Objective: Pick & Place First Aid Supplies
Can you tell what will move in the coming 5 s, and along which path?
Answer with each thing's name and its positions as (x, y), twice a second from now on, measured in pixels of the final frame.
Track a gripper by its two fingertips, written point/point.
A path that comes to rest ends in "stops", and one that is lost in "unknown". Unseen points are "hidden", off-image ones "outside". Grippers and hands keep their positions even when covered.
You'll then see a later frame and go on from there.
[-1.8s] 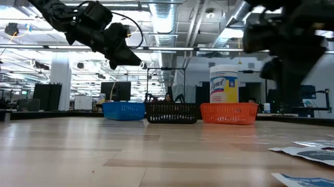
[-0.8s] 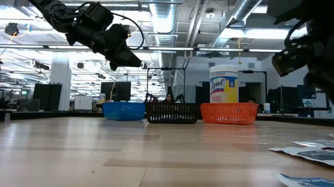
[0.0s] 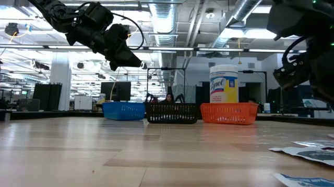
small white packet: (333, 136) (330, 138) (247, 105) (180, 79) (180, 81) hidden hidden hidden hidden hidden hidden
white printed sachet: (318, 144) (318, 144) (318, 144) (318, 144) (318, 144) (318, 144) (318, 144) (315, 144) (296, 141) (280, 133) (259, 95)
robot's right gripper: outside outside (254, 105)/(254, 105) (187, 70)/(187, 70) (188, 77)/(188, 77) (185, 75)/(187, 77) (256, 90)/(241, 96) outside/(322, 134) (326, 171)/(291, 157) (294, 160)/(289, 158) (273, 111)/(273, 110)

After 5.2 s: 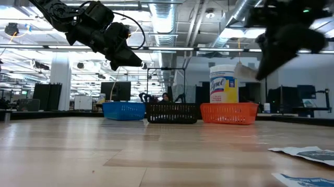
white printed sachet: (248, 73) (228, 83) hidden hidden hidden hidden hidden hidden hidden hidden hidden
wrapped adhesive bandage: hidden hidden hidden hidden hidden hidden hidden (212, 83) (195, 74) (187, 68) (187, 68)
robot's left gripper: (140, 65)/(140, 62) (140, 65)/(140, 62) (140, 65)/(140, 62) (140, 65)/(140, 63) (139, 66)/(140, 63) (139, 66)/(140, 63) (139, 65)/(140, 63) (144, 55)/(143, 51) (169, 62)/(169, 59) (177, 70)/(178, 67) (177, 70)/(178, 67)
robot's right gripper: (256, 82)/(256, 82) (235, 85)/(235, 85) (234, 102)/(235, 99) (294, 90)/(294, 94) outside outside outside (228, 85)/(228, 85) (192, 66)/(192, 66) (187, 62)/(188, 62) (186, 59)/(186, 59)

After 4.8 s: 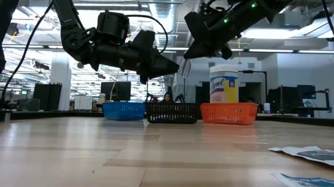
wrapped adhesive bandage: (185, 65) (188, 71) (183, 65) (183, 67) (181, 72) (183, 67) (185, 64) (185, 65) (186, 66) (182, 73) (151, 89)
robot's left gripper: (177, 70)/(178, 67) (177, 70)/(178, 67) (177, 70)/(178, 67) (177, 70)/(177, 69) (176, 76)/(176, 76) (177, 68)/(177, 68) (177, 67)/(177, 67) (177, 70)/(177, 70) (177, 71)/(177, 71) (174, 78)/(174, 78) (149, 88)/(149, 88)
robot's right gripper: (185, 58)/(185, 58) (189, 66)/(189, 66) (182, 60)/(182, 60) (182, 61)/(183, 61) (183, 60)/(186, 61) (190, 52)/(192, 57) (184, 56)/(186, 59) (185, 57)/(185, 57) (185, 56)/(186, 58) (189, 62)/(190, 63) (200, 74)/(201, 75)

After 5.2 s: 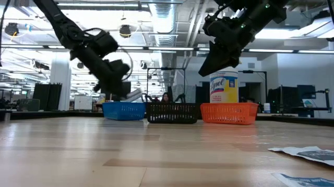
robot's left gripper: (128, 97)/(128, 97) (123, 106)/(123, 106) (119, 105)/(119, 105) (113, 105)/(115, 105) (118, 93)/(122, 93) (121, 94)/(124, 92) (134, 85)/(135, 82) stops
robot's right gripper: (200, 74)/(201, 76) (200, 74)/(201, 75) (200, 74)/(201, 75) (200, 74)/(201, 75) (200, 74)/(201, 76) (199, 74)/(201, 75) (195, 69)/(195, 69) (185, 55)/(184, 56) (222, 62)/(214, 69) (289, 58)/(264, 72) (307, 136)/(274, 135)

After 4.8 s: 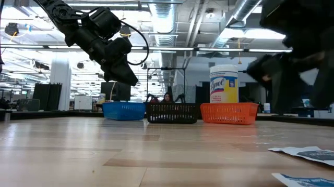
blue and white wipe packet: (311, 155) (312, 153) (312, 151) (268, 123) (200, 82) (185, 83) (178, 84) (174, 85) (170, 88) (170, 90) (170, 92)
robot's left gripper: (134, 85)/(136, 82) (134, 85)/(136, 82) (134, 85)/(136, 82) (137, 81)/(138, 78) (163, 65)/(164, 59) (169, 89)/(172, 84) (170, 88)/(172, 82) (170, 88)/(172, 82) (169, 89)/(169, 88) stops
robot's right gripper: (307, 106)/(274, 111) outside/(289, 165) outside/(312, 186) (251, 129)/(251, 129) (195, 83)/(195, 83) (180, 83)/(180, 83) (185, 85)/(185, 85) (175, 80)/(175, 80) (172, 82)/(173, 80) (170, 86)/(173, 81) (169, 89)/(170, 87)

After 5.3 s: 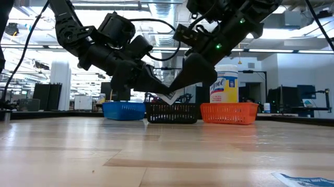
blue and white wipe packet: (170, 93) (169, 93) (169, 91) (171, 89) (172, 86) stops
robot's right gripper: (170, 89)/(170, 89) (179, 75)/(179, 74) (176, 87)/(178, 85) (173, 86)/(177, 84) (169, 82)/(170, 82) (170, 80)/(171, 80) (179, 88)/(179, 87) (178, 87)/(178, 87) (175, 85)/(175, 84) (172, 82)/(172, 81) (162, 72)/(163, 72)

